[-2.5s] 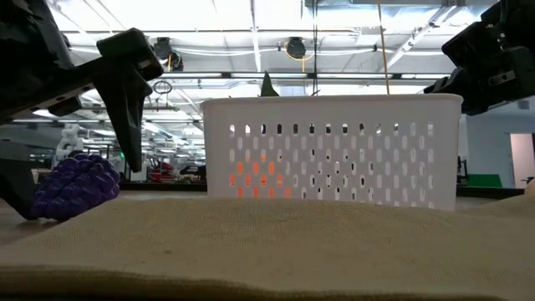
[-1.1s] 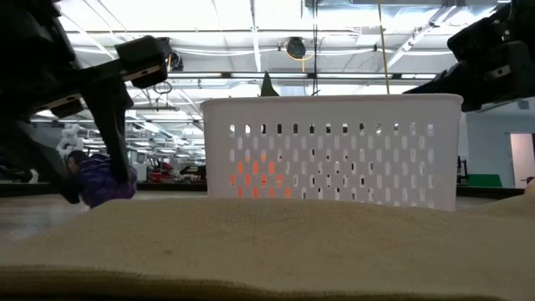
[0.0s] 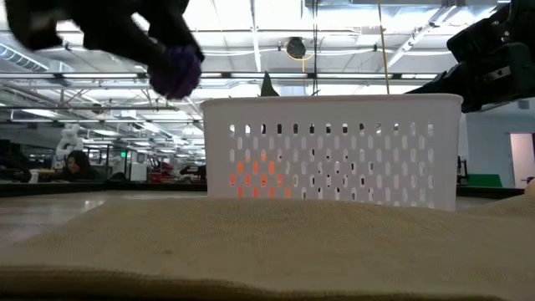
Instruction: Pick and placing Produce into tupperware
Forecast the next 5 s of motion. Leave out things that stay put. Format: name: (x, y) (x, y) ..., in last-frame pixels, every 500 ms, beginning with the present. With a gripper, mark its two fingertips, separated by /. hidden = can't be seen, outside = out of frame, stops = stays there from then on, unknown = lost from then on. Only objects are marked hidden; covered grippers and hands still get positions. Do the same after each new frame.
purple grape bunch: (175, 72) (200, 47) (253, 38) (293, 71) (332, 110) (327, 134) (314, 153) (309, 169) (308, 176) stops
white perforated basket: (331, 153) (331, 153) (331, 153) (331, 153) (331, 153) (331, 153) (331, 153) (323, 154) (317, 155) stops
robot's left gripper: (197, 62)/(175, 74) (213, 41)/(198, 43) (266, 14)/(260, 10) (345, 32)/(342, 26) (353, 93)/(349, 87) (349, 115)/(344, 110) (329, 146)/(322, 145) (328, 165)/(320, 167) (329, 171)/(318, 174) (346, 139)/(334, 139) (304, 77)/(301, 76)

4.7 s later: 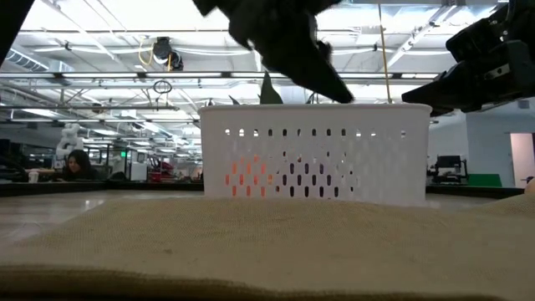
robot's left gripper: (348, 102)/(339, 97) (290, 91)/(289, 90) (266, 144)/(266, 144) (263, 145)/(263, 145) (263, 141)/(263, 141) (257, 64)/(257, 64) (194, 52)/(194, 52) (169, 65)/(169, 65) (152, 70)/(152, 70) (150, 80)/(150, 80) (150, 80)/(150, 80)
robot's right gripper: (409, 117)/(409, 117) (409, 116)/(409, 116) (409, 116)/(409, 116) (409, 116)/(409, 116) (409, 116)/(409, 116) (409, 117)/(409, 117) (409, 113)/(409, 113) (406, 97)/(406, 97) (406, 99)/(406, 99) (406, 95)/(406, 95) (405, 90)/(405, 90)

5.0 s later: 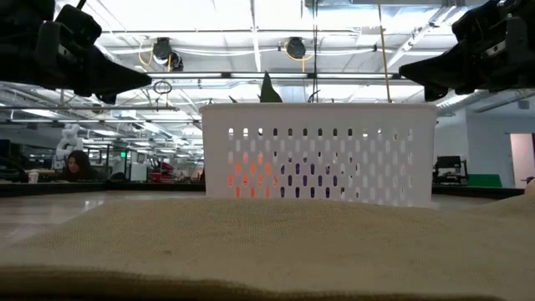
robot's left gripper: (150, 80)/(150, 80) (151, 64)/(151, 64) (151, 62)/(151, 62) (151, 63)/(151, 63) (151, 63)/(151, 63) (151, 64)/(151, 64) (150, 68)/(150, 68) stops
robot's right gripper: (405, 90)/(405, 90) (404, 89)/(404, 89) (408, 93)/(408, 93) (408, 93)/(408, 93) (417, 81)/(417, 81) (418, 77)/(410, 82) (438, 84)/(417, 96) (470, 68)/(437, 86) (533, 112)/(481, 125) outside/(498, 146) outside/(530, 132)

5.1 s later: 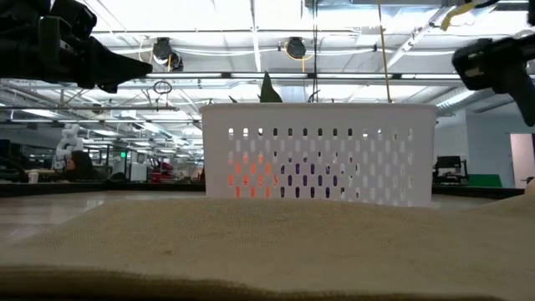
tan bread roll: (533, 192) (533, 192) (533, 192) (533, 192) (533, 192) hidden hidden (533, 188) (514, 153) (500, 118) (491, 116)
robot's right gripper: outside outside/(518, 134) outside/(523, 162) outside/(527, 177) outside/(514, 207) outside/(514, 211) outside/(516, 213) outside/(508, 208) outside/(495, 176) (531, 136)/(479, 139) (511, 127)/(469, 135)

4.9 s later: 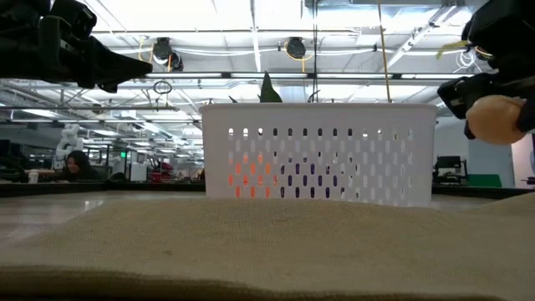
tan bread roll: (497, 120) (471, 100) (440, 76) (410, 52) (373, 82) (357, 96) (346, 128) (342, 149) (343, 154) (344, 158) (343, 163)
white perforated basket: (318, 156) (318, 156) (318, 156) (318, 156) (318, 156) (318, 156) (318, 156) (324, 156) (332, 156) (343, 156) (344, 157)
orange fruit: (252, 180) (252, 180) (252, 180) (252, 180) (252, 180) (252, 180) (252, 180) (256, 180) (263, 180) (273, 180) (275, 180)
robot's left gripper: (151, 68)/(151, 68) (151, 68)/(151, 68) (151, 68)/(151, 68) (151, 68)/(151, 68) (151, 69)/(151, 69) (151, 70)/(151, 70) (151, 77)/(151, 77) (150, 82)/(150, 82) stops
robot's right gripper: (520, 131)/(474, 137) (483, 108)/(449, 117) (454, 62)/(424, 74) (416, 53)/(388, 69) (370, 88)/(348, 99) (367, 116)/(340, 122) (353, 148)/(325, 149) (359, 173)/(328, 172) (357, 175)/(324, 171) (356, 177)/(324, 173) (367, 188)/(331, 183)

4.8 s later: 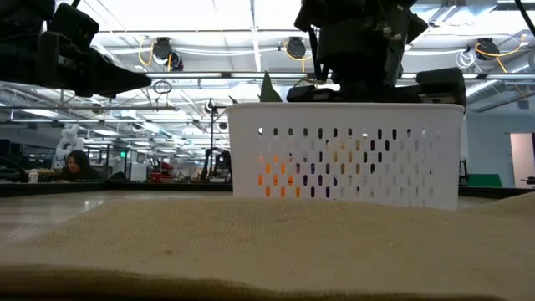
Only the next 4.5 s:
tan bread roll: (344, 159) (340, 170) (340, 179) (346, 182) (349, 183) (352, 183) (357, 184) (363, 184) (368, 184) (369, 184)
robot's right gripper: (359, 178)/(325, 173) (370, 209)/(333, 204) (365, 194)/(321, 188) (354, 155)/(314, 151) (327, 97)/(310, 96) (335, 132)/(335, 132) (354, 143)/(354, 143) (369, 147)/(369, 147) (362, 140)/(362, 140) (349, 73)/(349, 73)

